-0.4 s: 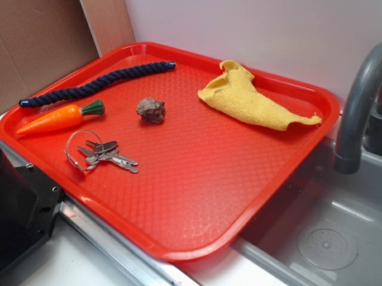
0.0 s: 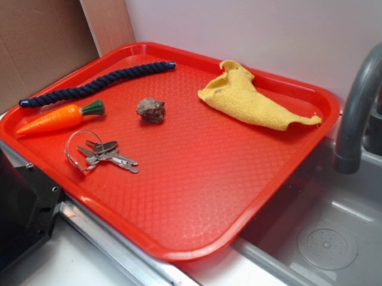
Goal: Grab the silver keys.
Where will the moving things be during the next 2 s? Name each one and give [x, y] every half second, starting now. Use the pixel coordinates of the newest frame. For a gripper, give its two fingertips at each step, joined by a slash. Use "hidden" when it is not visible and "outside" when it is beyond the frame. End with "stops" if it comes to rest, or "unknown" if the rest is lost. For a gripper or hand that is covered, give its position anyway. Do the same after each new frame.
robot's right gripper: outside [43, 78]/[76, 88] [72, 132]/[100, 141] [83, 145]/[100, 151] [90, 144]/[98, 148]

